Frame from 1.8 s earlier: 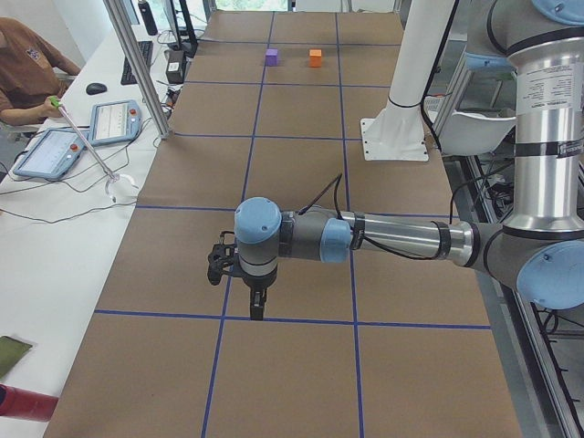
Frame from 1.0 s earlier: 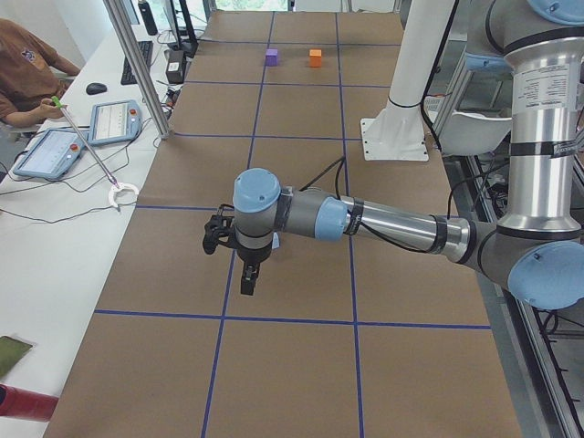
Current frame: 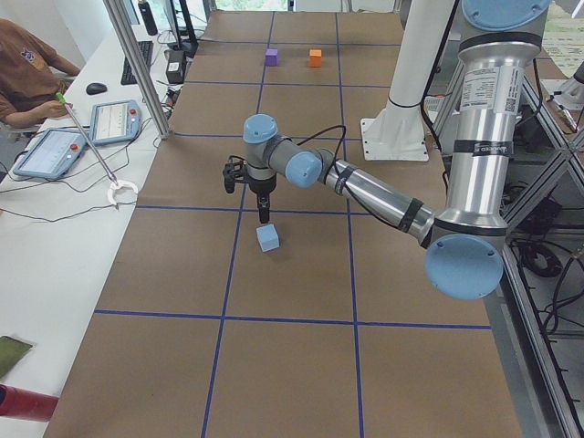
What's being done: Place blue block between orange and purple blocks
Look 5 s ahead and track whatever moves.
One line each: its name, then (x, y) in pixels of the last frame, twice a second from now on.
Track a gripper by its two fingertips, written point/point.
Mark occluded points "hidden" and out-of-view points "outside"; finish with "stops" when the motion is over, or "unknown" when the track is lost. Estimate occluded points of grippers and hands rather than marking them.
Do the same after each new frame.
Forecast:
light blue block: (267, 237) (267, 237) (267, 237) (268, 234) (269, 227) (271, 220) (276, 186) (282, 145) (287, 118) (287, 123) (287, 128)
robot's left gripper: (264, 223)/(263, 200) (264, 232)/(259, 211) (266, 244)/(262, 223) (272, 250)/(268, 230) (274, 249)/(271, 234) (275, 234)/(273, 222) (275, 185)/(273, 172) (281, 134)/(280, 124) (292, 120)/(291, 111) (291, 128)/(292, 120) (290, 135)/(290, 127)
robot's right gripper: (291, 7)/(290, 0) (291, 7)/(290, 0) (291, 7)/(290, 0) (291, 7)/(290, 0) (292, 7)/(290, 0) (291, 7)/(290, 1) (291, 8)/(290, 1) (291, 8)/(290, 2) (290, 8)/(290, 2) (289, 6)/(288, 1) (278, 2)/outside

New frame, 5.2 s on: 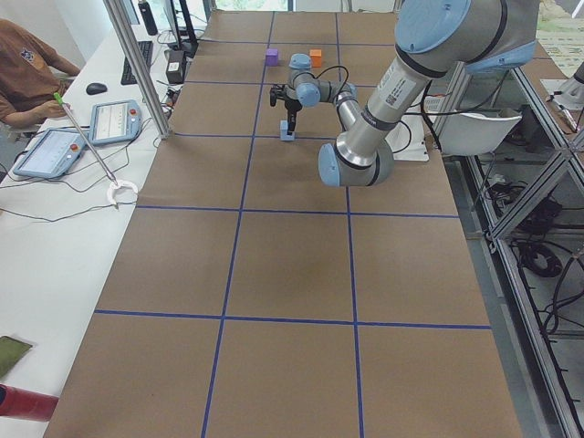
light blue block: (287, 130) (287, 130) (287, 130) hidden hidden hidden hidden hidden hidden (282, 108) (279, 65)
robot's left gripper: (289, 135)/(290, 126) (289, 130)/(289, 116) (281, 120)/(280, 104) (268, 134)/(267, 116) (260, 163)/(262, 145) (249, 199)/(256, 179) (248, 210)/(255, 189) (248, 214)/(255, 194) (248, 215)/(255, 194) (245, 218)/(255, 198) (241, 246)/(254, 224)
robot's right gripper: outside (268, 5)/outside (272, 22)/(276, 16) (278, 53)/(281, 45) (278, 92)/(279, 82) (276, 120)/(277, 109) (282, 132)/(282, 119) (286, 135)/(285, 122) (287, 135)/(287, 125) (279, 117)/(280, 110) (270, 59)/(271, 54)

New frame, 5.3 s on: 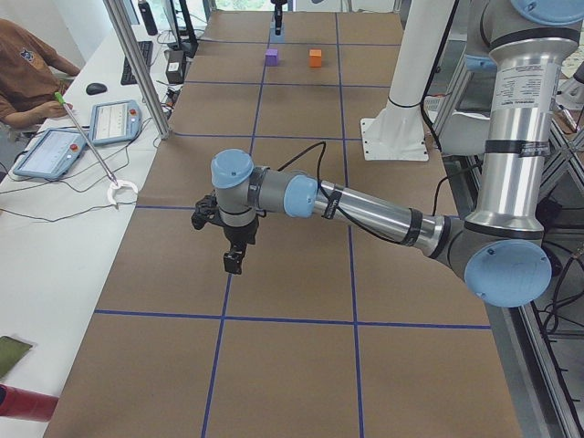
light blue block: (276, 35) (283, 35) (288, 39) (291, 49) (293, 54) stops
robot's left gripper: (238, 271)/(251, 244) (238, 291)/(250, 262) (239, 295)/(251, 266) (238, 295)/(251, 266) (238, 295)/(250, 266) (237, 294)/(249, 265) (237, 294)/(249, 265) (236, 293)/(249, 264) (235, 291)/(248, 262) (235, 291)/(248, 262) (239, 297)/(252, 268)
robot's right gripper: (276, 36)/(276, 31) (287, 32)/(286, 27) (288, 41)/(288, 36) (291, 53)/(291, 47) (294, 56)/(293, 50) (294, 60)/(294, 54) (295, 61)/(294, 55) (295, 62)/(295, 53) (293, 54)/(293, 45) (285, 23)/(285, 15) (288, 3)/outside

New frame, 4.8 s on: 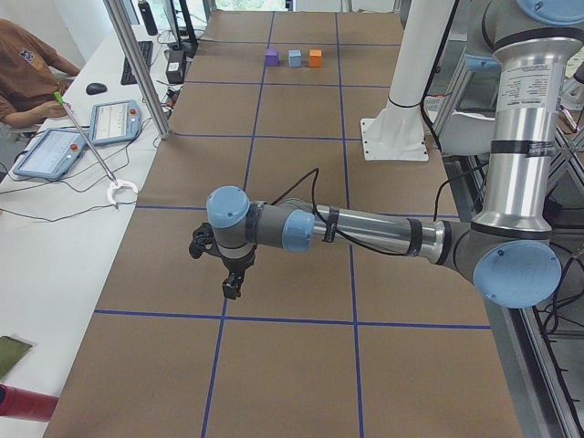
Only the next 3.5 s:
robot's left gripper: (237, 294)/(250, 265) (244, 308)/(258, 278) (256, 330)/(270, 299) stops
robot's right gripper: (286, 9)/(284, 1) (293, 1)/outside (299, 3)/outside stops

